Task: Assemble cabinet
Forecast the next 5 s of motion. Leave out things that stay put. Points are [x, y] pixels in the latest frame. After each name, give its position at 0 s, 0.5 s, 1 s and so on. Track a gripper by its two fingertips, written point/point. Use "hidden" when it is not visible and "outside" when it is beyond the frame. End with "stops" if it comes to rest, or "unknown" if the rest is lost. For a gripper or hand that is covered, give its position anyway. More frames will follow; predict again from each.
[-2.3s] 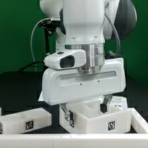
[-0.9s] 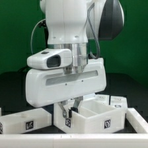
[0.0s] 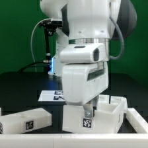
white cabinet body: [94, 116] [95, 116] [101, 117] [109, 118] [112, 120] [113, 120] stops
gripper: [90, 116]/[91, 115] [98, 117]/[97, 116] [104, 117]/[103, 116] [120, 121]/[119, 120] [121, 126]/[119, 125] [123, 126]/[121, 124] [126, 126]/[119, 119] [127, 106]/[125, 101] [128, 96]/[129, 92] [129, 93]/[131, 89] [118, 96]/[122, 89]

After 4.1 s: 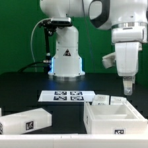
white cabinet door with handle: [119, 104] [119, 104] [119, 104] [119, 104] [119, 104] [119, 104] [119, 104] [119, 104] [116, 97] [113, 96] [109, 96]
gripper: [129, 93]/[131, 90] [129, 94]/[130, 90] [119, 96]/[122, 89] [117, 98]/[117, 91] [113, 100]/[113, 93] [118, 105]/[119, 97] [117, 106]/[117, 99] [117, 103]/[117, 101] [114, 95]/[114, 94] [114, 92]/[114, 92] [106, 93]/[106, 93]

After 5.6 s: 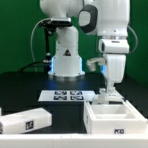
white cabinet door with handle: [111, 95] [111, 96] [112, 98] [113, 100] [114, 101] [112, 97] [113, 95] [112, 95] [112, 96] [112, 97] [113, 98]
gripper: [109, 92]/[109, 92] [109, 94]/[108, 93] [110, 95]/[110, 95] [110, 96]/[110, 95] [112, 98]/[112, 98] [109, 92]/[109, 92] [109, 91]/[108, 90] [110, 93]/[110, 92] [109, 93]/[108, 93] [110, 94]/[110, 93] [112, 94]/[112, 93]

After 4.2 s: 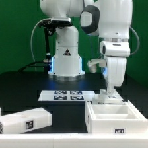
white cabinet door with handle: [111, 96] [113, 97] [114, 98] [115, 99] [118, 102] [121, 106] [124, 110] stops
gripper: [109, 94]/[109, 94] [111, 94]/[110, 93] [113, 95]/[112, 94] [113, 96]/[112, 95] [118, 102]/[117, 102] [119, 104]/[118, 103] [121, 108]/[120, 107] [121, 110]/[119, 106] [111, 94]/[108, 86] [107, 93]/[106, 85] [104, 89]/[104, 82]

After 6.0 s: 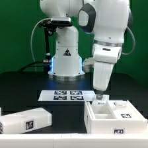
white cabinet door with handle: [101, 102] [101, 102] [101, 102] [101, 102] [101, 103] [100, 102] [95, 97] [94, 95] [93, 95] [93, 96] [94, 96]
gripper: [100, 98]/[101, 89] [106, 100]/[110, 92] [101, 102]/[104, 94] [97, 104]/[100, 96] [98, 102]/[99, 98] [98, 100]/[98, 99] [91, 92]/[91, 91] [91, 90]/[91, 90] [90, 90]/[90, 89] [90, 92]/[89, 91] [90, 92]/[90, 91]

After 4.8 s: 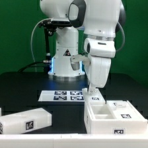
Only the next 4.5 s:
white cabinet door with handle: [94, 97] [94, 95] [93, 95] [92, 96] [91, 95] [92, 95] [94, 96] [93, 96] [92, 95] [91, 94]
gripper: [90, 92]/[90, 92] [91, 91]/[90, 90] [90, 90]/[90, 89] [89, 91]/[89, 90] [88, 92]/[88, 91] [89, 90]/[88, 89] [92, 90]/[92, 89] [90, 91]/[90, 90] [90, 91]/[90, 90] [88, 89]/[88, 88]

